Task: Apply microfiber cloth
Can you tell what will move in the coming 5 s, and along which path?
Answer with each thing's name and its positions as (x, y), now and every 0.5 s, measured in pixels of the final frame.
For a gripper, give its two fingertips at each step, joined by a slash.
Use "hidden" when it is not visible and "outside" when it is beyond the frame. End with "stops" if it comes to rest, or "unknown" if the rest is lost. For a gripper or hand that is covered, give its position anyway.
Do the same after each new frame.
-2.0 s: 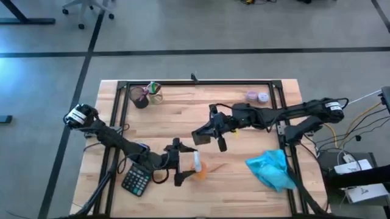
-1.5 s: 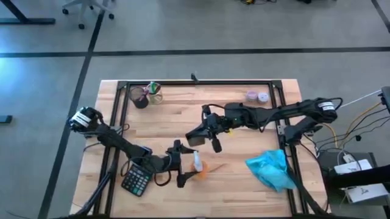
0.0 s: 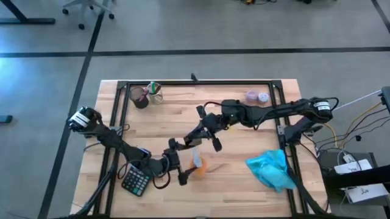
black smartphone: (193, 141) (192, 140) (191, 139) (189, 132) (193, 133) (194, 131) (193, 127) (195, 128) (201, 132) stops
orange spray bottle: (198, 165) (198, 164) (198, 163) (198, 167) (197, 169) (197, 169) (197, 170) (194, 175) stops
left gripper: (196, 145)/(198, 167) (194, 145)/(198, 165) (193, 151)/(198, 165) (193, 156)/(196, 171) (192, 155)/(195, 173) (192, 158)/(195, 172) (193, 159)/(194, 174) (195, 158)/(194, 179) (192, 163)/(191, 185) stops
right gripper: (187, 137)/(188, 139) (186, 136)/(188, 138) (186, 134)/(187, 137) (184, 126)/(185, 129) (187, 128)/(188, 130) (188, 126)/(190, 128) (187, 124)/(188, 127) (188, 130)/(189, 133) (200, 141)/(199, 144) stops

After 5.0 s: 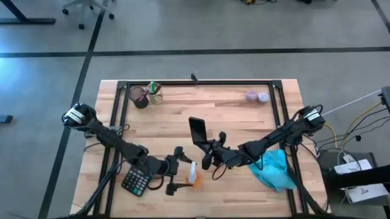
black smartphone: (198, 131) (200, 141) (197, 138) (192, 142) (197, 137) (205, 136) (219, 138) (226, 139) (230, 139) stops
orange spray bottle: (194, 178) (194, 178) (194, 178) (194, 178) (193, 179) (193, 177) (194, 170) (190, 161) (185, 151) (184, 143) (194, 145)
left gripper: (195, 164)/(193, 186) (198, 161)/(191, 182) (199, 163)/(195, 183) (199, 166)/(191, 182) (198, 167)/(192, 184) (197, 164)/(193, 183) (195, 157)/(196, 175) (188, 151)/(192, 169) (179, 145)/(186, 163) (175, 143)/(183, 160) (188, 158)/(192, 174)
right gripper: (198, 142)/(196, 144) (200, 151)/(199, 153) (199, 147)/(197, 150) (194, 151)/(193, 154) (198, 148)/(196, 150) (205, 145)/(203, 147) (217, 141)/(216, 144) (223, 139)/(222, 141) (228, 137)/(226, 140) (231, 136)/(229, 138) (230, 135)/(228, 137)

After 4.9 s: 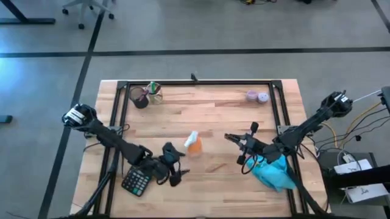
black smartphone: (233, 138) (232, 136) (232, 136) (234, 139) (244, 152) hidden hidden hidden hidden hidden hidden
orange spray bottle: (194, 145) (194, 145) (194, 145) (206, 138) (235, 137) (239, 134) stops
blue microfiber cloth: (272, 170) (272, 170) (272, 170) (272, 170) (272, 170) (272, 170) (271, 170) (258, 165) (236, 158) (229, 155) (224, 152)
left gripper: (185, 155)/(190, 170) (201, 170)/(200, 187) (172, 142)/(180, 156) (198, 138)/(205, 152) (227, 134)/(231, 149) (222, 140)/(225, 156) (215, 147)/(215, 162) (202, 152)/(203, 166) (187, 155)/(190, 169) (205, 153)/(209, 168) (216, 147)/(218, 157)
right gripper: (230, 135)/(229, 137) (229, 133)/(228, 136) (229, 133)/(228, 135) (231, 137)/(230, 139) (242, 150)/(241, 153) (252, 153)/(251, 156) (253, 159)/(252, 162) (237, 161)/(237, 164) (214, 159)/(214, 162) (223, 160)/(223, 163) (236, 163)/(235, 166)

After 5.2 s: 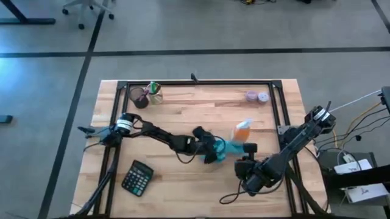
black smartphone: hidden hidden (231, 166) (225, 169) (219, 168) (213, 165) (196, 161) (196, 158) stops
blue microfiber cloth: (222, 150) (209, 158) (205, 157) (200, 128) (196, 128) (200, 153) stops
left gripper: (216, 144)/(218, 150) (200, 158)/(203, 165) (198, 161)/(200, 167) (199, 133)/(200, 137) (196, 132)/(197, 137) (199, 158)/(200, 162) (186, 155)/(186, 161) (184, 156)/(183, 163) (181, 157)/(181, 166) stops
right gripper: (239, 165)/(239, 168) (235, 164)/(234, 167) (228, 164)/(228, 167) (221, 167)/(221, 170) (215, 166)/(214, 169) (209, 163)/(208, 165) (191, 159)/(190, 162) (197, 161)/(196, 164) (204, 162)/(203, 166) (207, 159)/(205, 169) (216, 158)/(215, 169)

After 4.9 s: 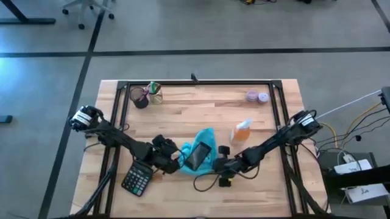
orange spray bottle: (240, 133) (240, 133) (240, 133) (240, 133) (239, 133) (229, 137) (207, 134) (208, 131) (206, 136) (206, 132) (214, 120)
left gripper: (180, 156)/(180, 167) (182, 158)/(184, 171) (185, 158)/(188, 172) (190, 156)/(194, 172) (190, 156)/(194, 172) (190, 156)/(194, 172) (190, 154)/(194, 168) (190, 153)/(194, 167) (189, 152)/(193, 166) stops
right gripper: (212, 161)/(210, 173) (232, 150)/(232, 156) (249, 129)/(249, 141) (242, 119)/(244, 130) (239, 122)/(241, 128) (232, 122)/(232, 130) (206, 120)/(207, 127) (205, 121)/(207, 127) (203, 124)/(204, 130) (203, 119)/(204, 125) (210, 108)/(211, 114)

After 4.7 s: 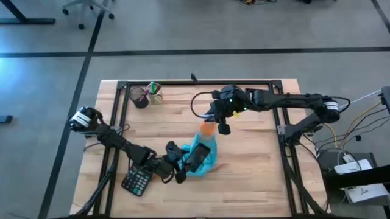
orange spray bottle: (208, 127) (218, 115) (230, 108) (247, 120) (258, 131) (260, 144) (261, 150) stops
left gripper: (189, 152)/(192, 165) (188, 151)/(192, 165) (187, 151)/(191, 164) (187, 151)/(191, 164) (187, 151)/(191, 164) (188, 150)/(191, 163) (188, 150)/(191, 162) (188, 147)/(192, 161) (185, 144)/(190, 159) (180, 148)/(185, 162) (182, 154)/(185, 167)
right gripper: (204, 115)/(205, 121) (215, 104)/(215, 110) (227, 97)/(227, 102) (245, 106)/(246, 113) (258, 117)/(259, 124) (261, 129)/(263, 136) (261, 137)/(264, 145) (249, 136)/(252, 145) (221, 134)/(227, 145) (199, 142)/(210, 153) (200, 137)/(210, 147)

